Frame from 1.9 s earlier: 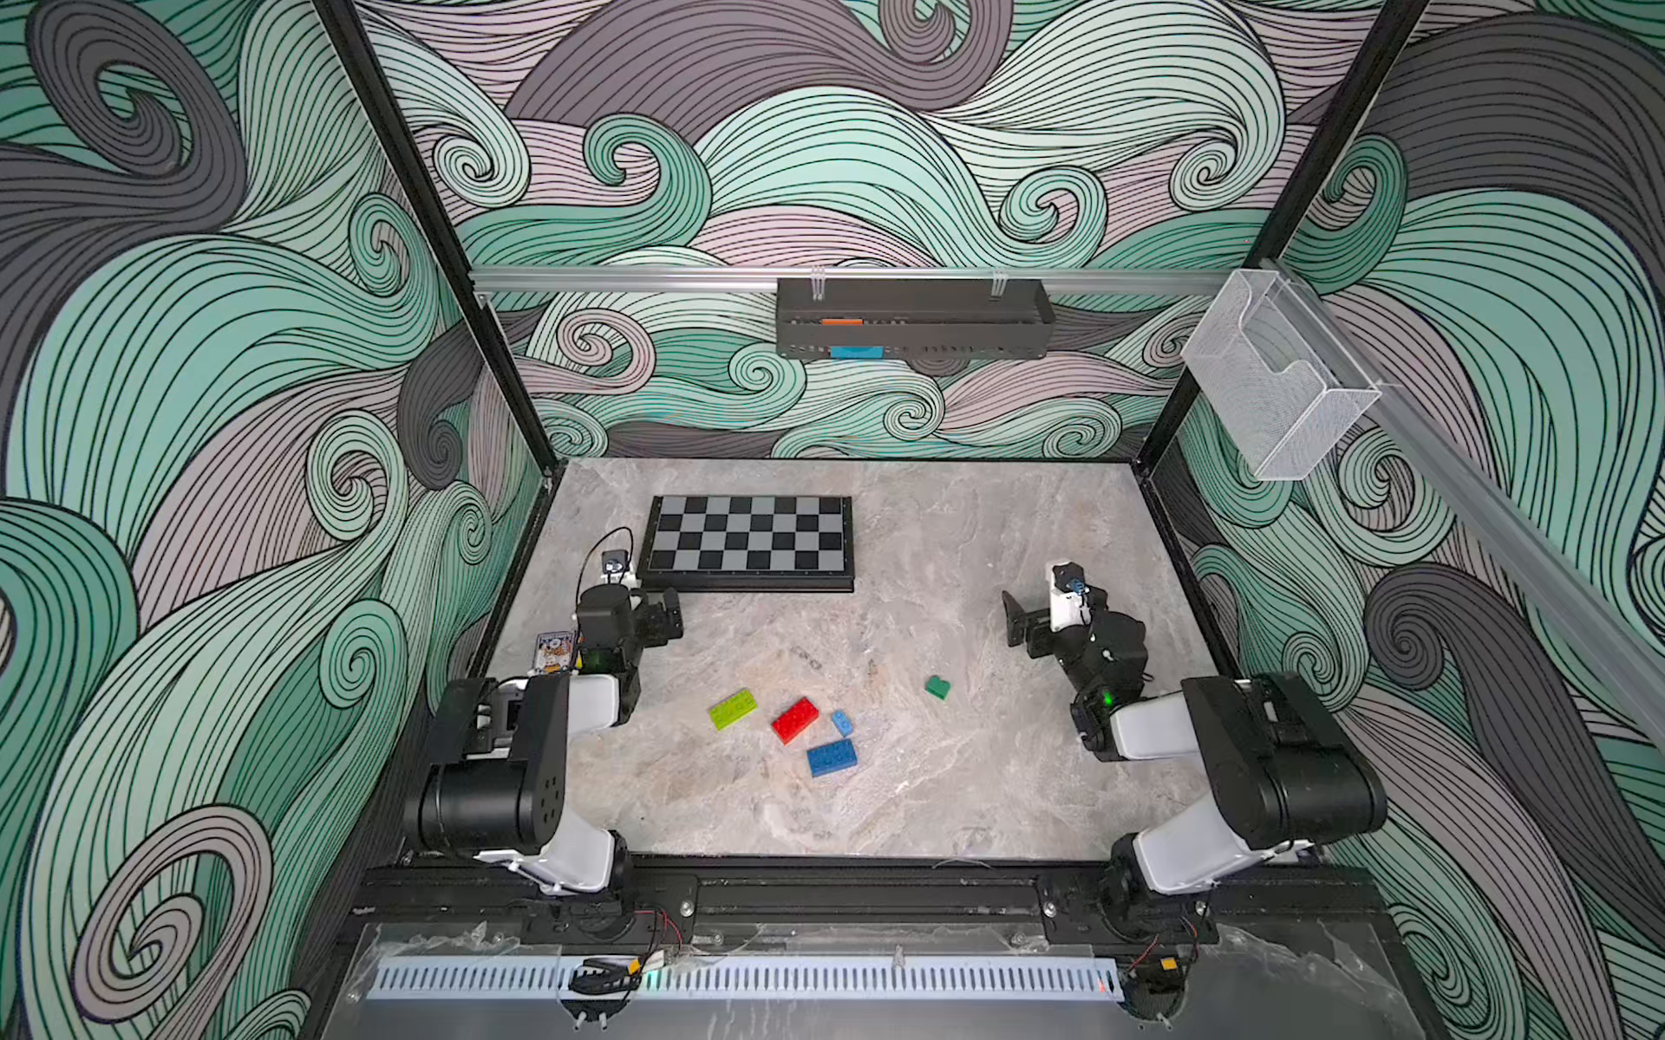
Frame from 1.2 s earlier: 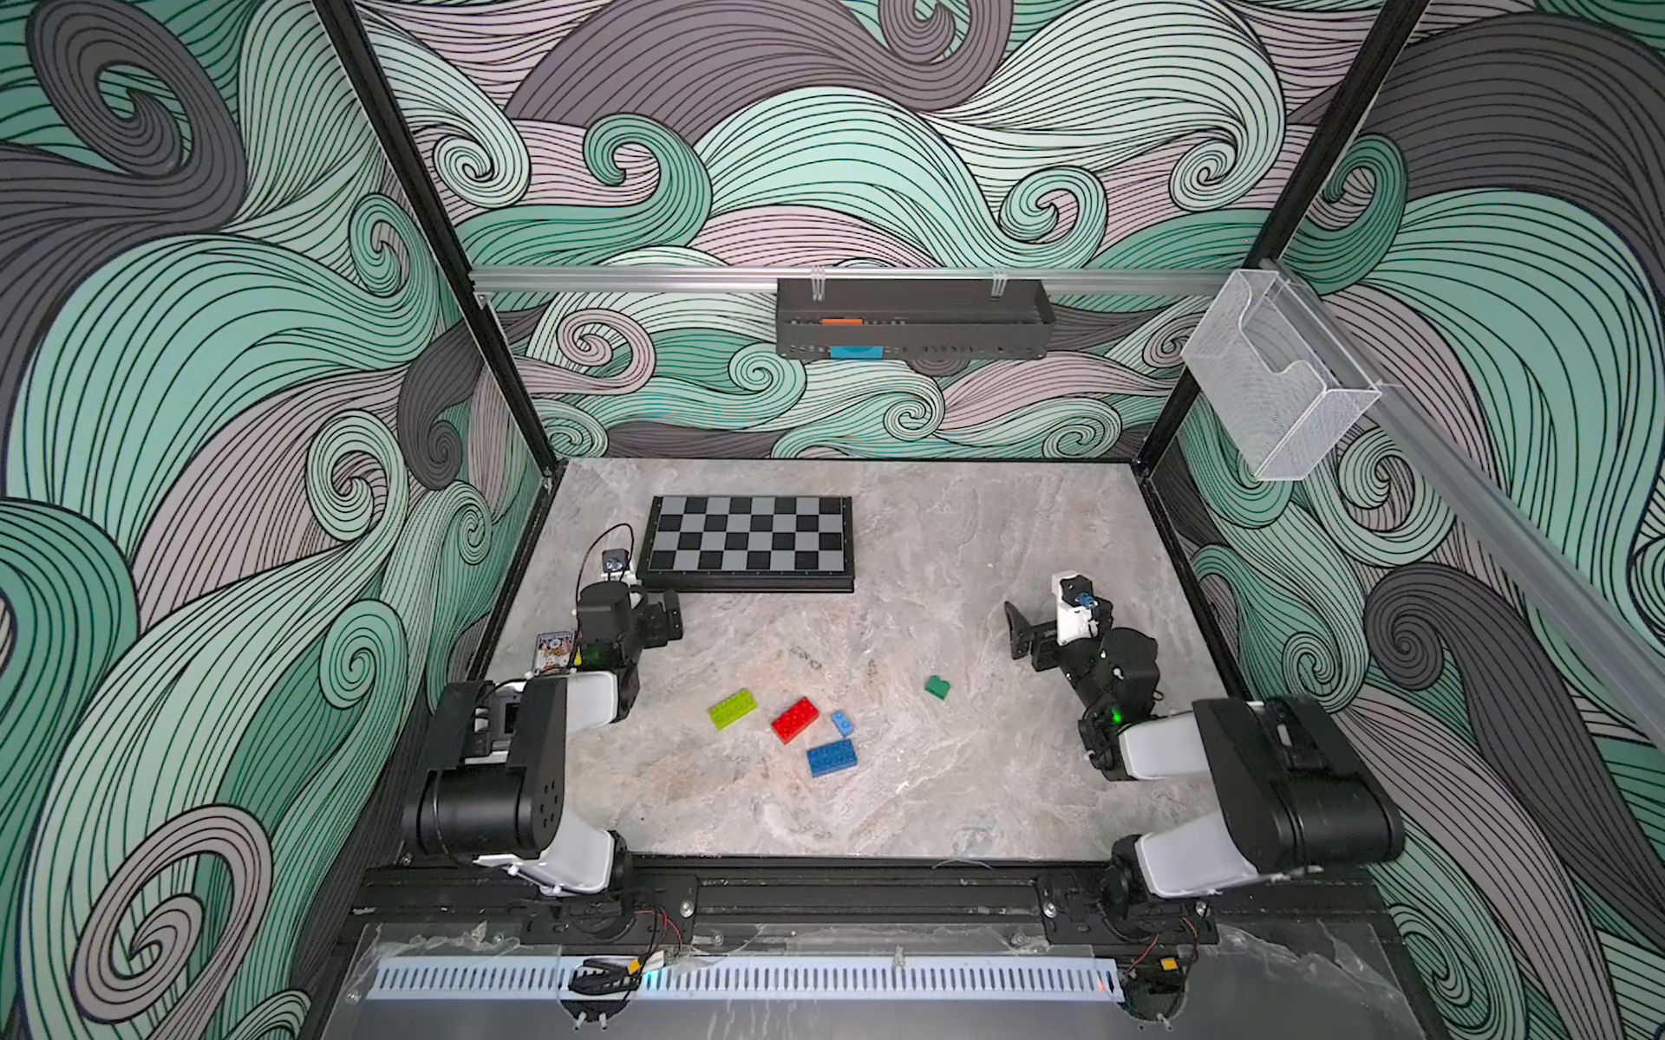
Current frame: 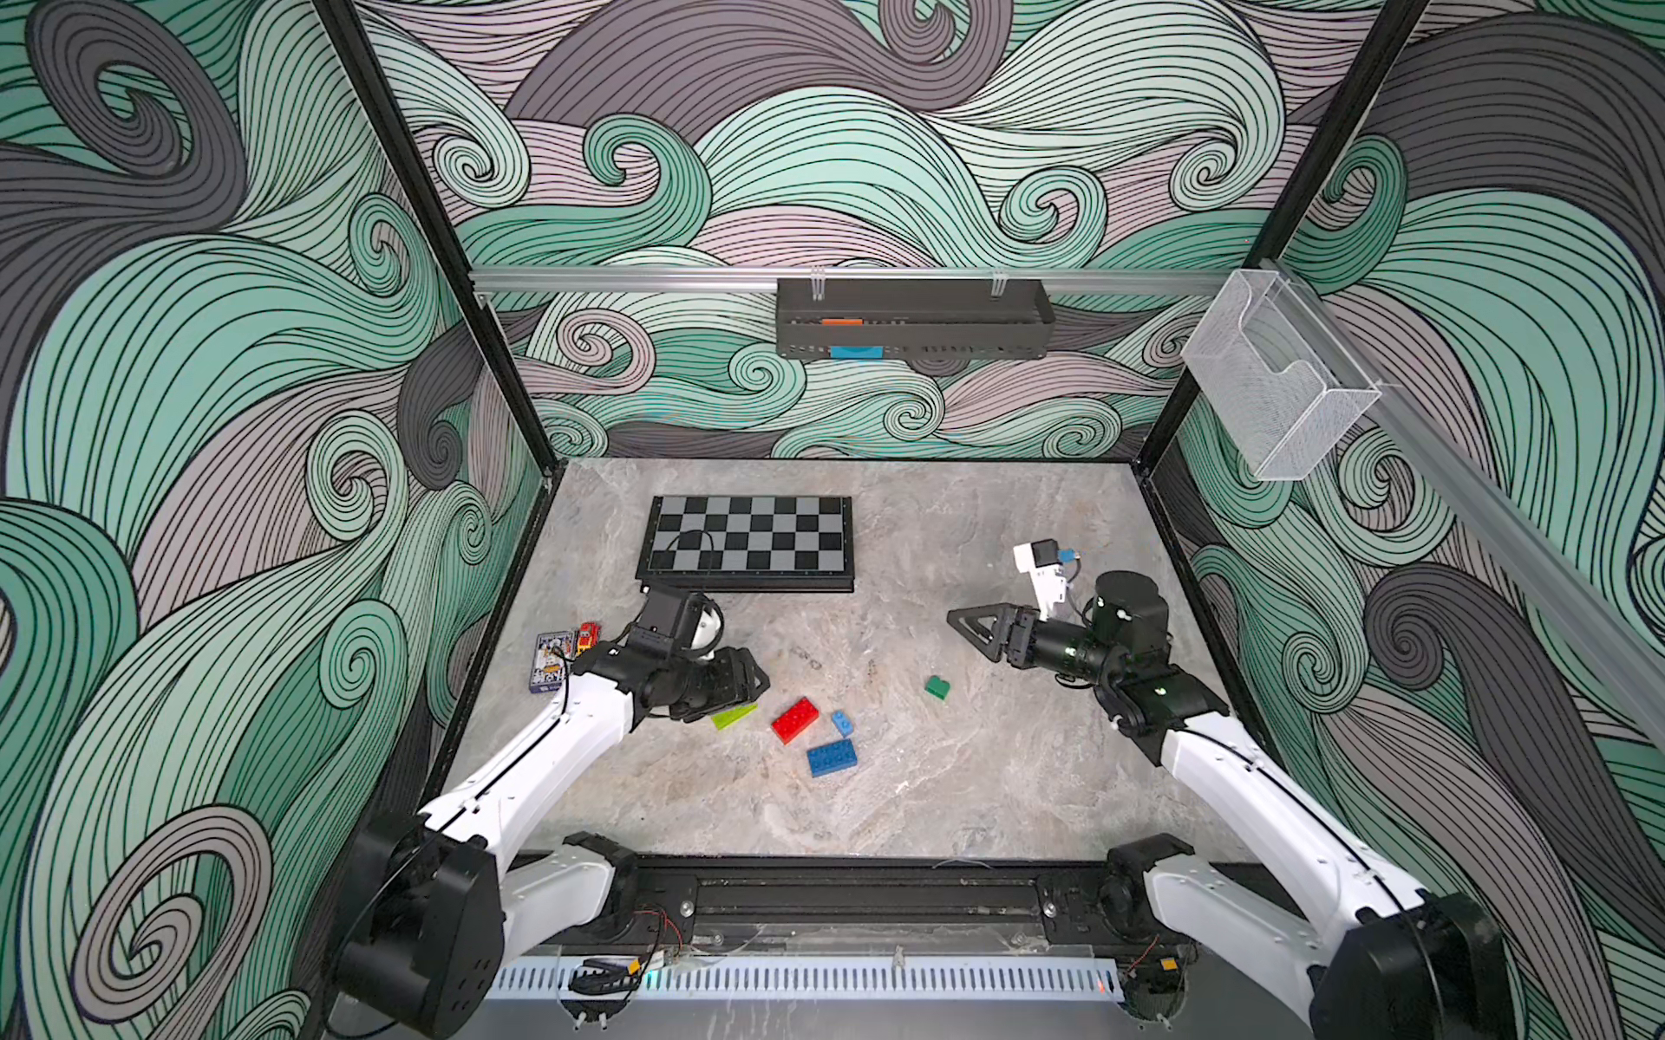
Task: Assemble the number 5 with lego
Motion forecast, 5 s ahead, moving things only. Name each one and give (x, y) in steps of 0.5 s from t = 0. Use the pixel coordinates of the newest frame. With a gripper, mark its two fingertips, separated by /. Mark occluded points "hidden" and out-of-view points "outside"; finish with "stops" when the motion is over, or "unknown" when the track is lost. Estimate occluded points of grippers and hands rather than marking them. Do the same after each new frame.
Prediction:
red lego brick: (794, 718) (794, 718) (794, 718) (794, 718) (794, 718) (800, 714) (822, 707) (846, 702) stops
robot's left gripper: (730, 696)/(766, 683) (744, 757)/(768, 749) (743, 754)/(764, 748) (746, 751)/(765, 745) (746, 749)/(765, 744) (751, 744)/(769, 738) (782, 721)/(799, 717) (813, 718)/(828, 717) (793, 730)/(811, 730) (773, 742)/(793, 742) (771, 742)/(791, 742)
robot's right gripper: (948, 616)/(965, 618) (891, 722)/(912, 713) (849, 739)/(873, 723) (833, 735)/(853, 721) (838, 731)/(853, 720) (837, 722)/(845, 716) (881, 699)/(890, 695) (885, 696)/(893, 693) (868, 690)/(876, 687) (865, 689)/(873, 686) (858, 682)/(865, 678)

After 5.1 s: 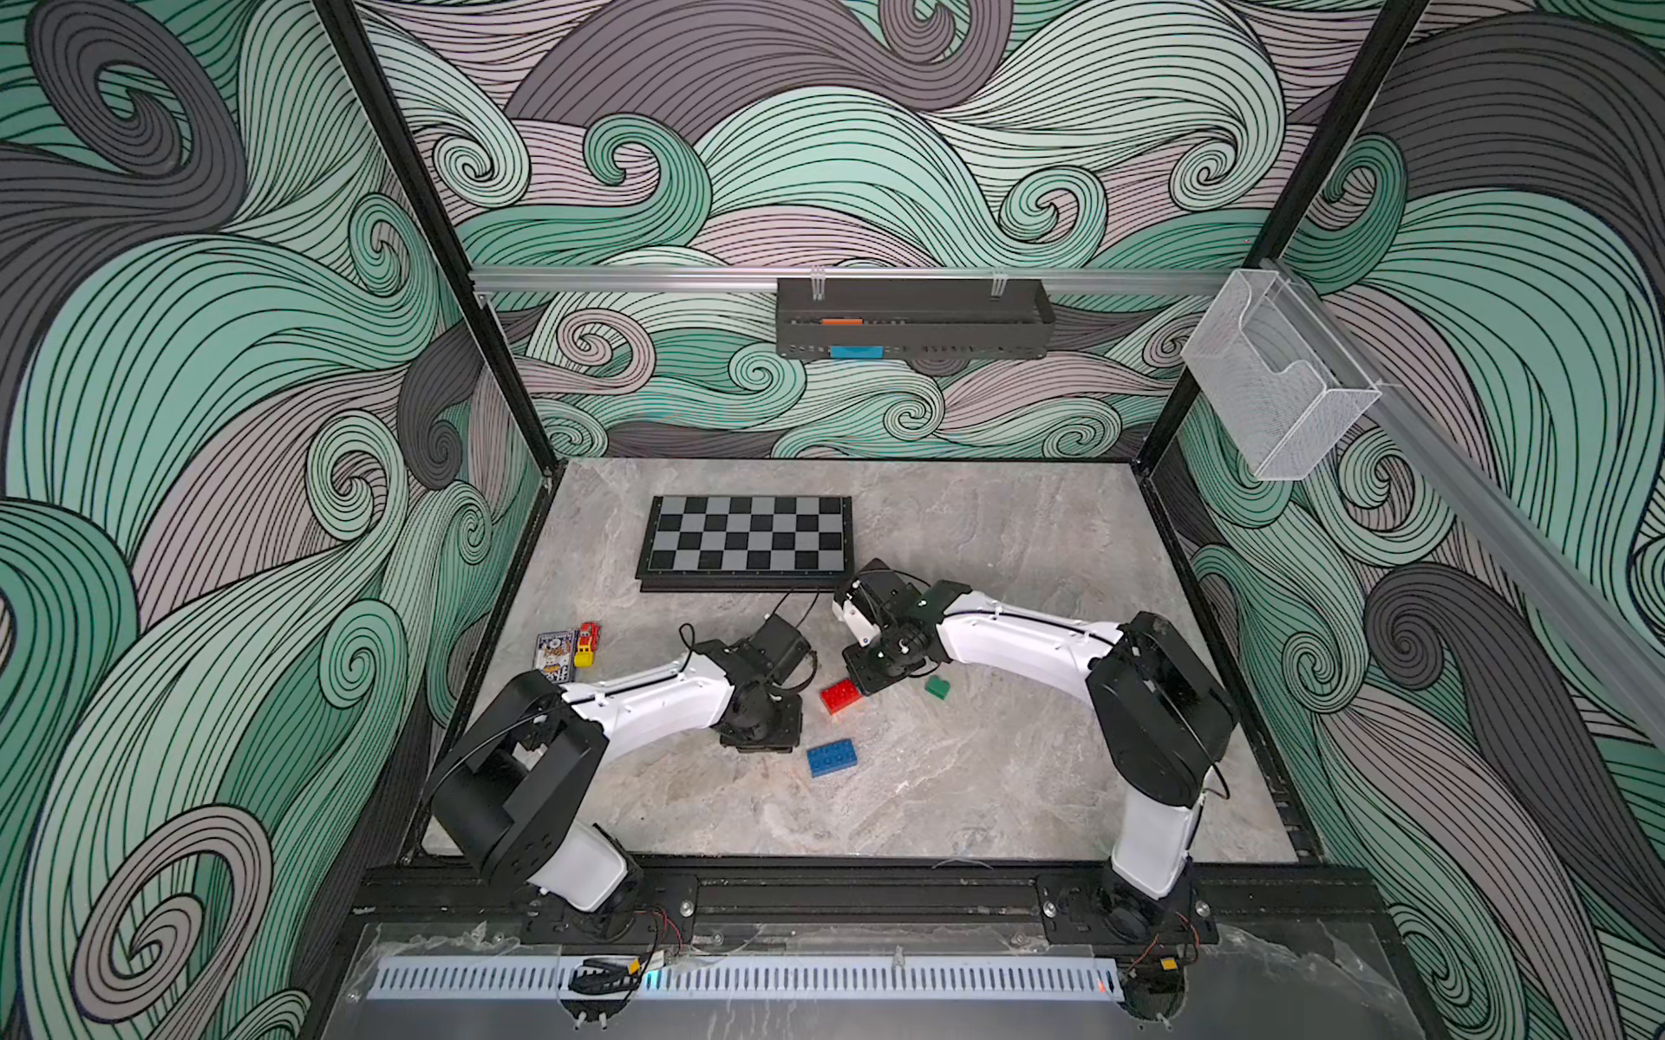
small dark green lego brick: (937, 686) (937, 686) (937, 686) (937, 686) hidden hidden hidden hidden hidden hidden (880, 673)
robot's left gripper: (770, 742)/(790, 742) (766, 741)/(785, 741) (764, 741)/(783, 741) (752, 740)/(776, 740) (744, 740)/(772, 740) (745, 746)/(773, 746) (746, 746)/(775, 746) (748, 745)/(776, 745) (749, 745)/(777, 745) (767, 654)/(794, 646) (822, 655)/(844, 648)
robot's right gripper: (857, 681)/(865, 677) (857, 683)/(865, 679) (871, 679)/(880, 676) (875, 678)/(896, 670) (902, 698)/(924, 690) (934, 695)/(967, 695) (913, 689)/(946, 692) (906, 690)/(935, 686) (912, 686)/(933, 682) (903, 656)/(921, 643) (873, 695)/(883, 667)

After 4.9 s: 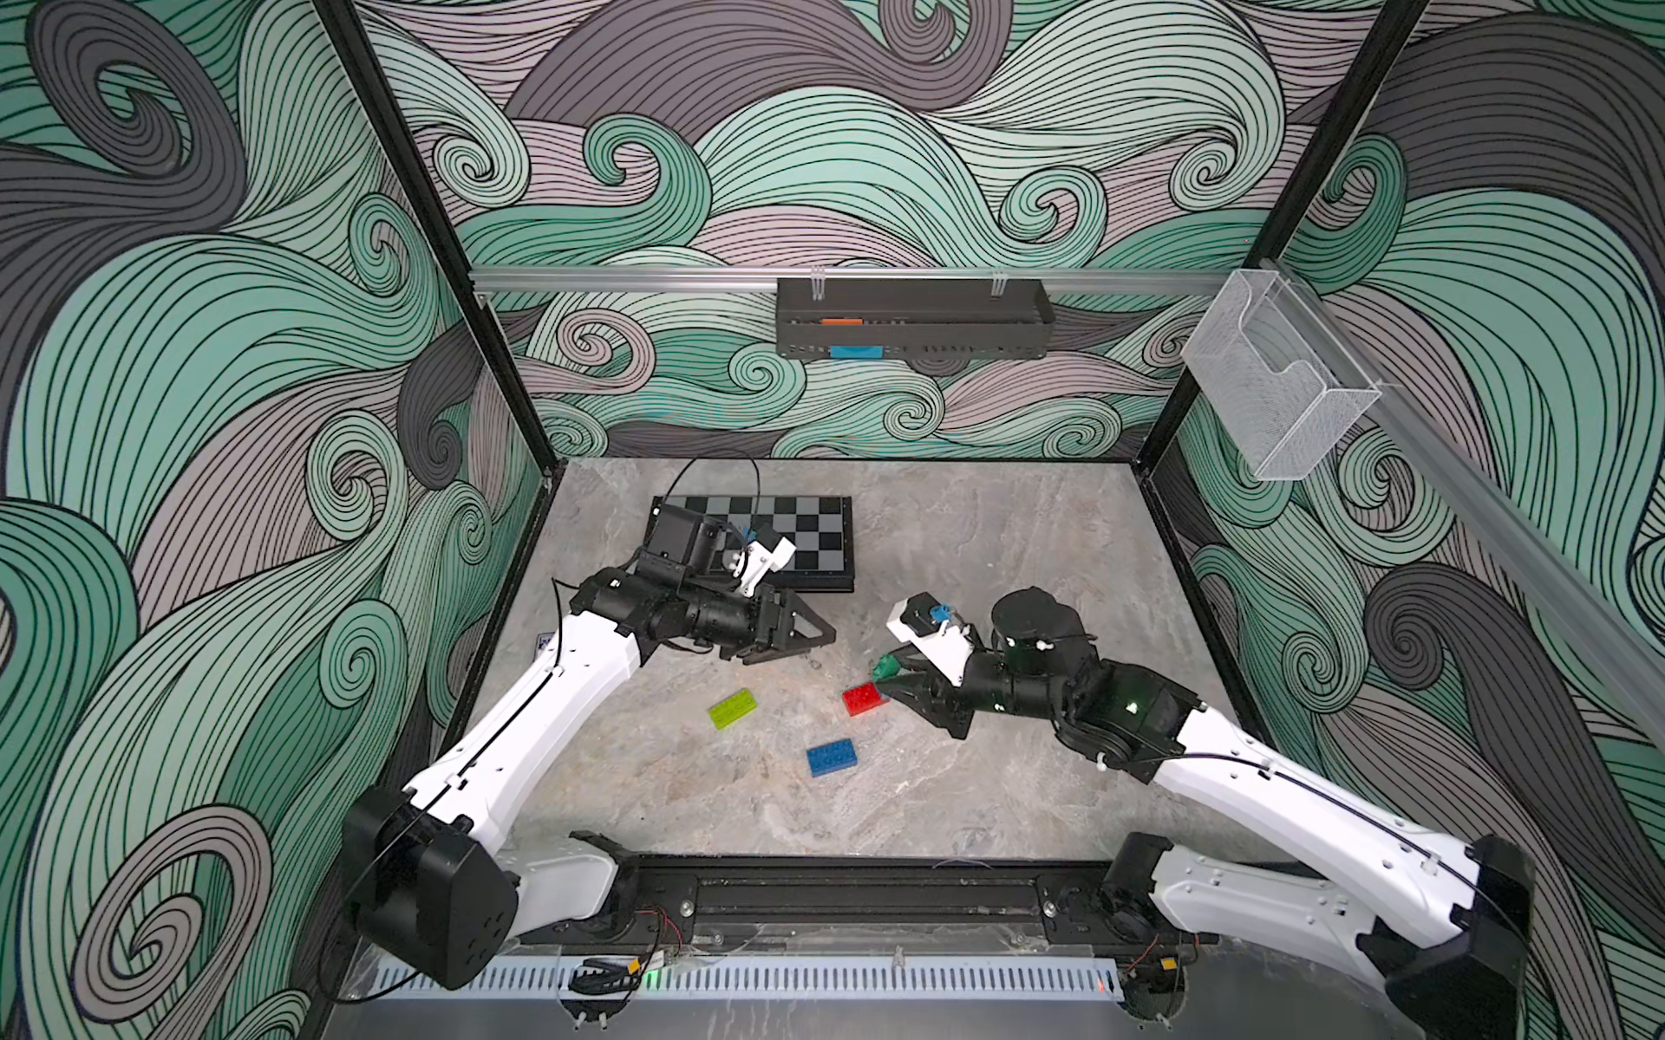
small dark green lego brick: (884, 668) (865, 689) (861, 689) hidden (760, 707) (736, 717) (719, 720) stops
robot's left gripper: (811, 646)/(833, 638) (846, 680)/(866, 678) (860, 689)/(870, 689) (865, 694)/(873, 694) (805, 682)/(815, 679) (725, 723)/(736, 717) (708, 722)/(719, 715) stops
robot's right gripper: (878, 685)/(890, 659) (859, 704)/(868, 673) (857, 708)/(865, 677) (856, 712)/(867, 674) (865, 691)/(886, 658) (874, 703)/(900, 679) stops

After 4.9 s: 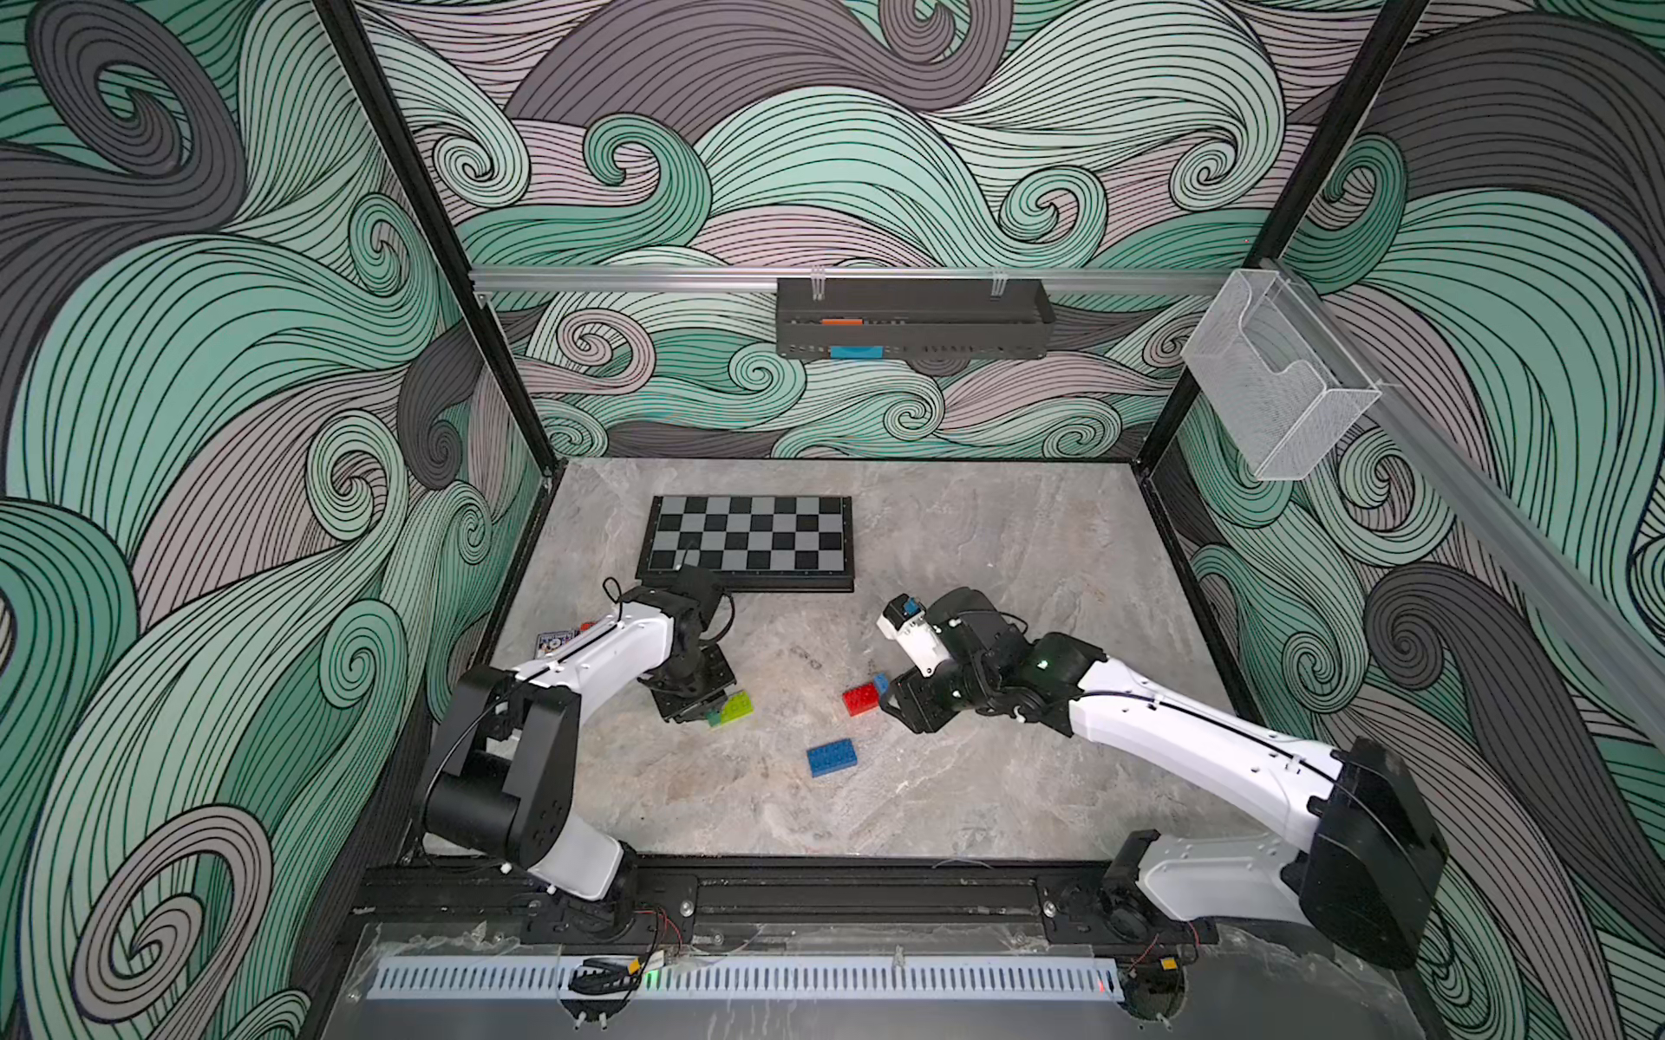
small dark green lego brick: (713, 715) (713, 715) (713, 715) (713, 715) (720, 711) (738, 702) (754, 697) (757, 697) (762, 697) (762, 697) hidden
lime green lego brick: (728, 707) (728, 709) (728, 710) (728, 710) (736, 707) (754, 701) (770, 697) stops
robot's left gripper: (705, 715)/(716, 709) (703, 715)/(714, 709) (704, 717)/(715, 712) (705, 724)/(716, 719) (708, 721)/(719, 717) (730, 705)/(741, 702) (750, 698)/(762, 696) (752, 696)/(763, 695) (753, 696)/(772, 695) (751, 675)/(778, 673) (746, 733)/(759, 731)

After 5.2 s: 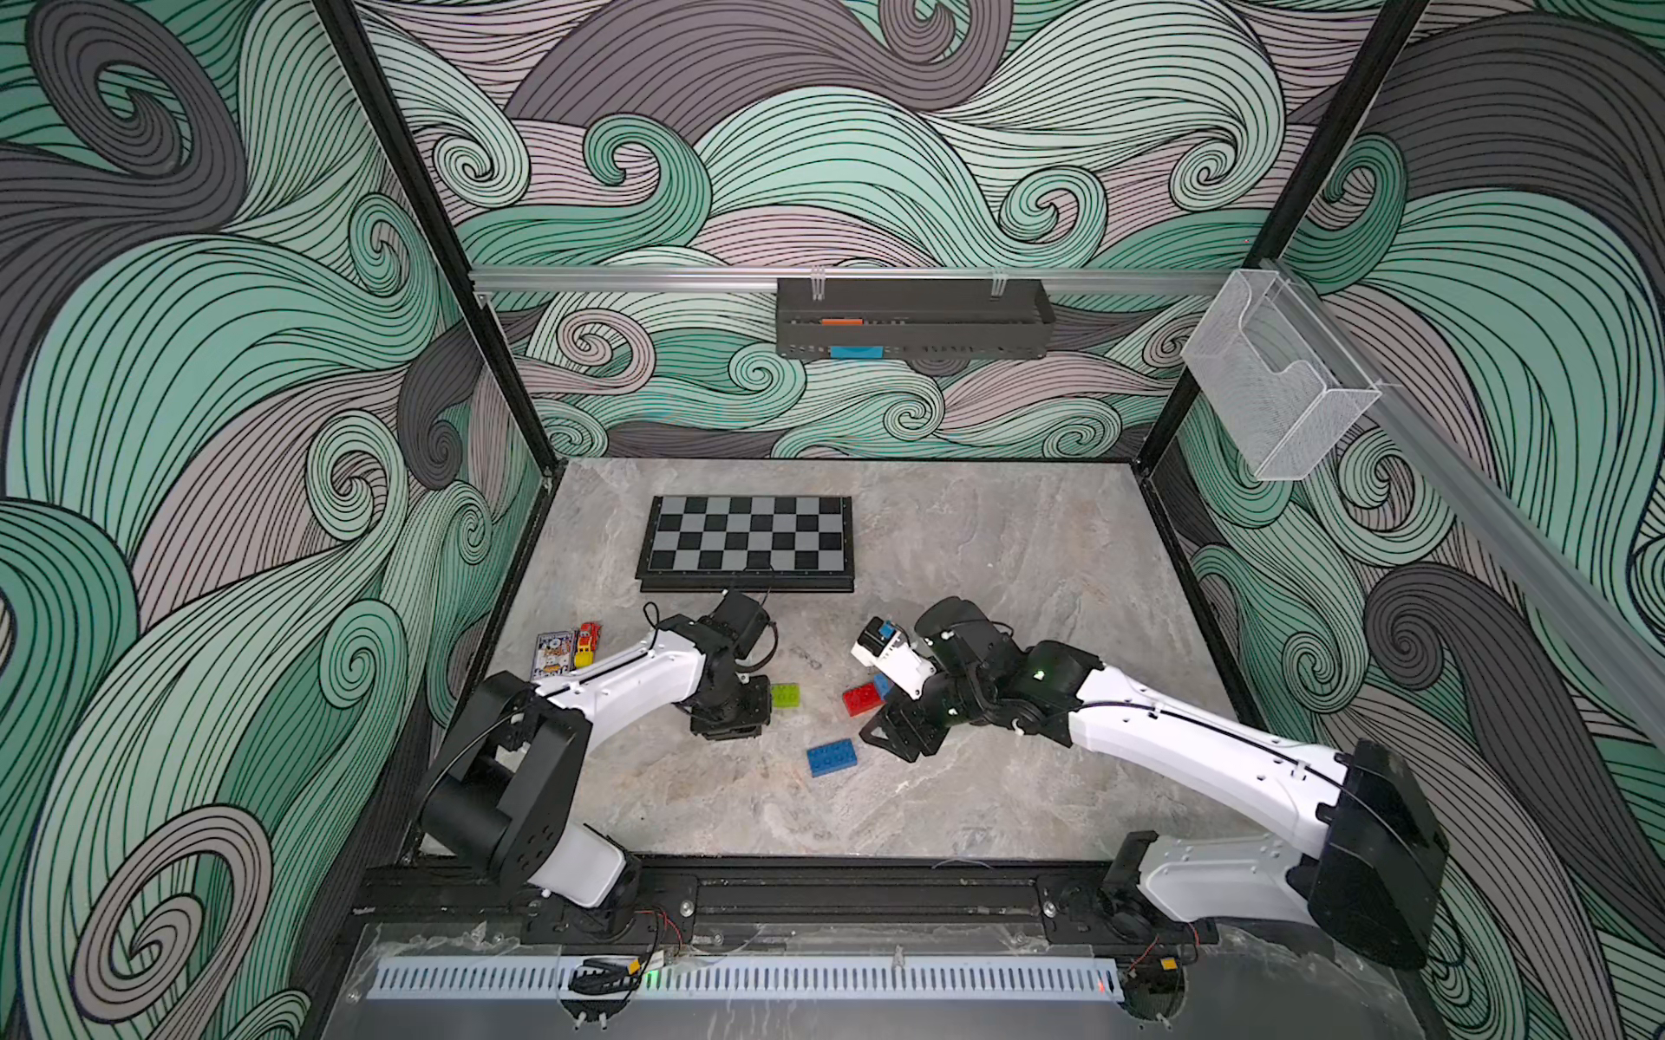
small dark green lego brick: hidden hidden hidden hidden (762, 681) (762, 681) (763, 682) (770, 686) (781, 692) (795, 694) (801, 692)
lime green lego brick: (778, 694) (778, 694) (778, 694) (778, 692) (778, 692) (778, 692) (779, 693) (786, 695) (799, 696) (812, 697) (817, 697)
large blue lego brick: (830, 757) (830, 757) (830, 758) (830, 762) (831, 764) (839, 760) (855, 747) (861, 736) hidden (864, 692) (838, 676)
robot's left gripper: (748, 734)/(759, 732) (745, 709)/(756, 707) (734, 715)/(749, 712) (717, 737)/(732, 732) (712, 739)/(728, 734) (709, 728)/(726, 721) (719, 691)/(739, 682) (749, 691)/(768, 684) (757, 694)/(775, 688) (773, 693)/(791, 689) (757, 712)/(777, 707)
robot's right gripper: (863, 738)/(886, 703) (858, 758)/(880, 720) (845, 798)/(855, 738) (819, 790)/(817, 734) (820, 790)/(819, 754) (829, 777)/(830, 753) (842, 764)/(847, 740) (847, 760)/(855, 739) (844, 726)/(856, 709) (856, 704)/(868, 688) (824, 684)/(832, 664)

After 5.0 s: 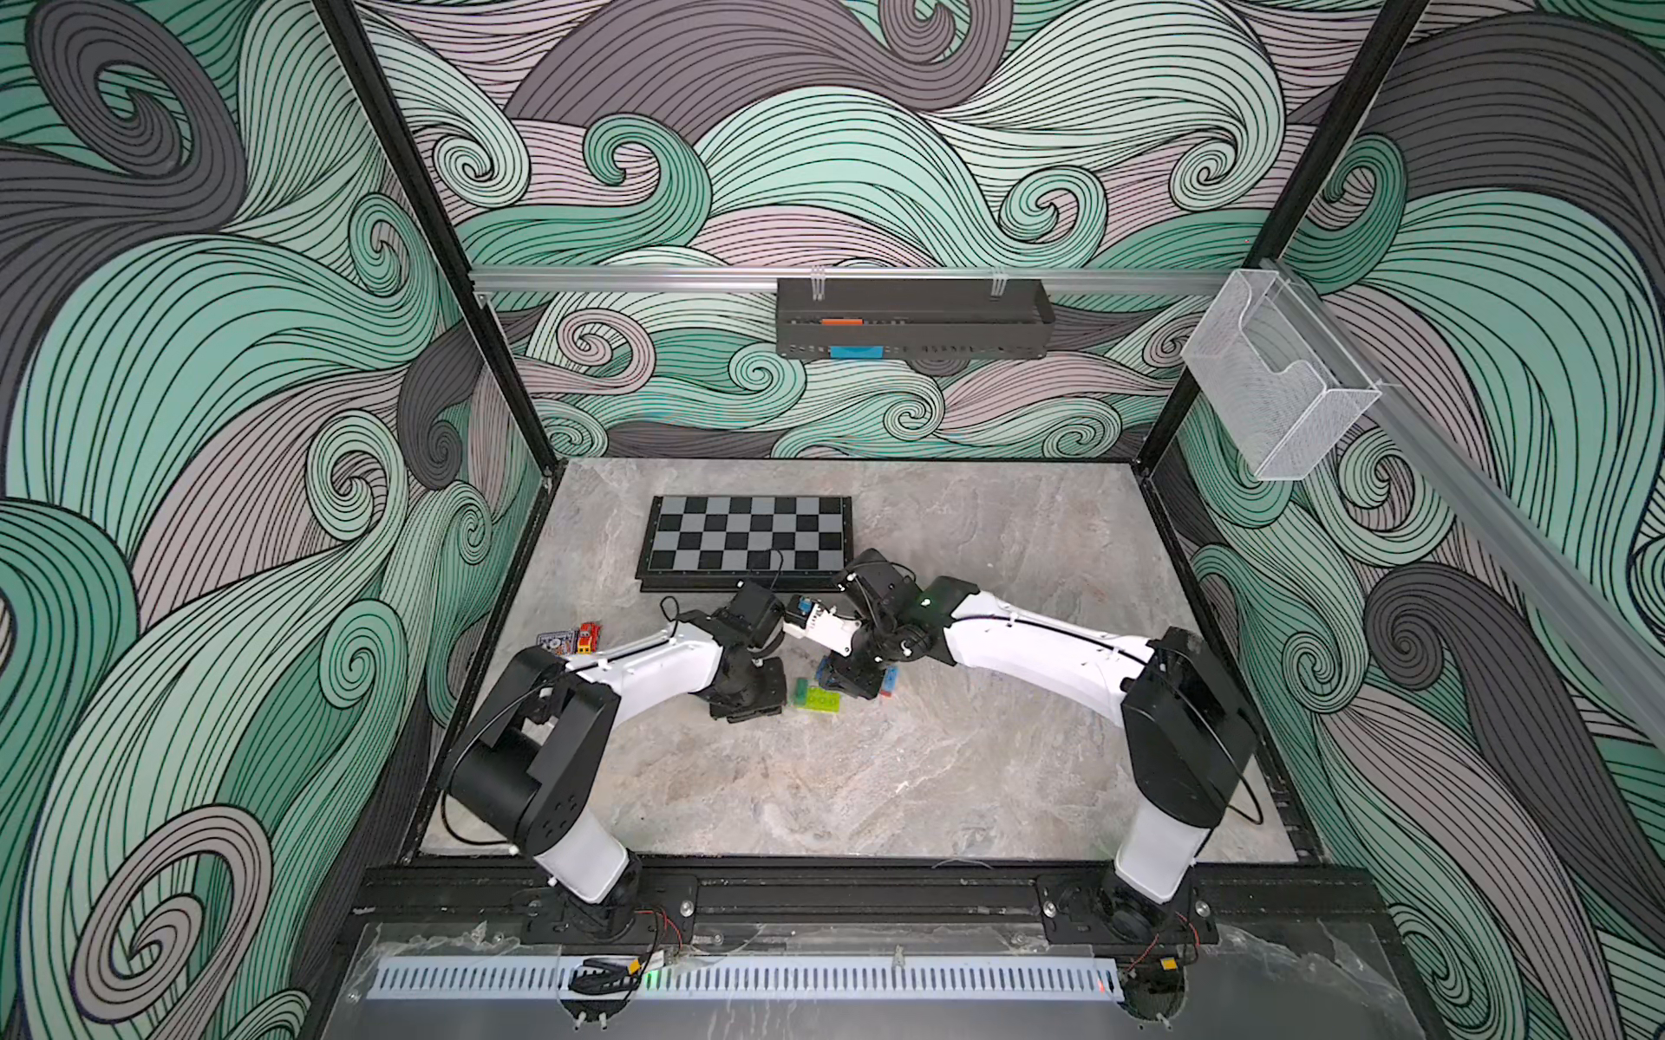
large blue lego brick: (838, 676) (820, 686) (814, 684) (817, 682) (817, 684) (819, 685) (827, 689) (826, 688) (825, 687) (819, 693) (817, 703)
robot's left gripper: (756, 712)/(776, 708) (715, 747)/(736, 739) stops
robot's right gripper: (824, 684)/(832, 664) (808, 697)/(811, 675) (803, 697)/(805, 675) (806, 694)/(808, 673) (805, 696)/(806, 675) (808, 696)/(810, 675) (818, 699)/(821, 678) (820, 699)/(823, 678) (815, 700)/(817, 679) (806, 712)/(808, 691) (812, 730)/(816, 695)

